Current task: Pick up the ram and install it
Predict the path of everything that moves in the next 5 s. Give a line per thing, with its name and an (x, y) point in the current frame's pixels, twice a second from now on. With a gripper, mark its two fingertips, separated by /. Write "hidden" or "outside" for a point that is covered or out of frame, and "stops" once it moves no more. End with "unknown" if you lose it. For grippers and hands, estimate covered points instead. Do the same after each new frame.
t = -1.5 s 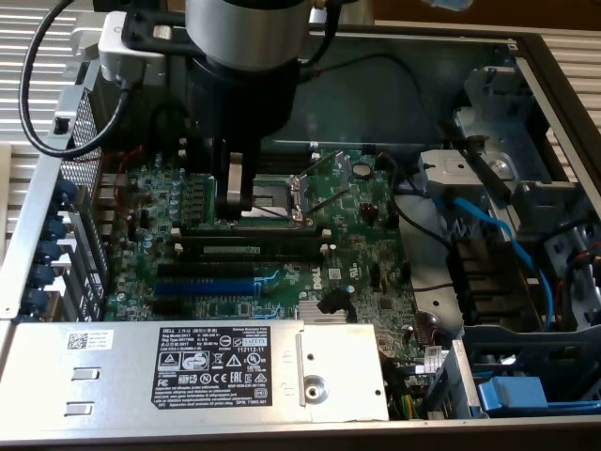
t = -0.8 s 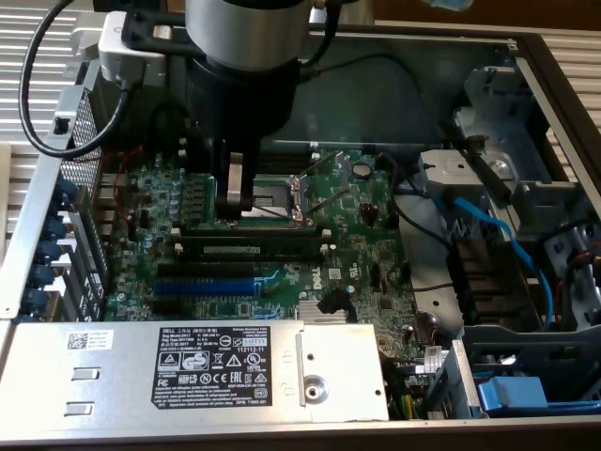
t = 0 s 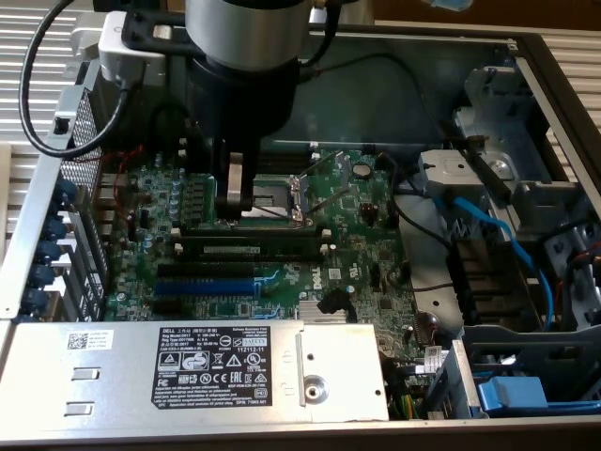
gripper: (230, 214)/(230, 214) (232, 213)/(232, 213) (233, 212)/(233, 212) (235, 211)/(234, 212) (236, 211)/(236, 211) (236, 211)/(236, 211) (238, 211)/(237, 211) (239, 211)/(239, 211) stops

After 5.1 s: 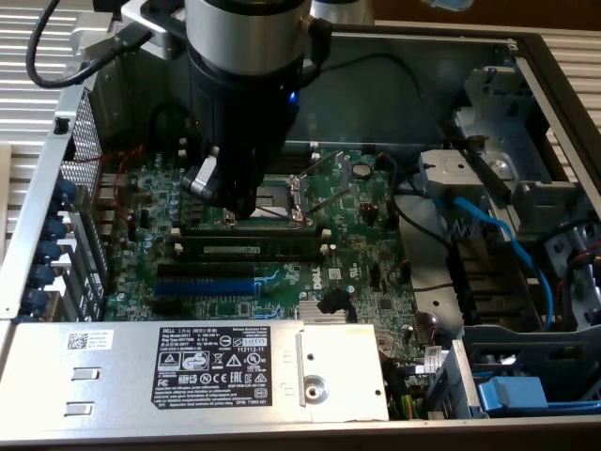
gripper: (243, 211)/(243, 211) (244, 211)/(244, 211) (246, 211)/(246, 212) (247, 212)/(247, 212) (248, 212)/(248, 212) (249, 213)/(249, 213) (251, 213)/(250, 213) stops

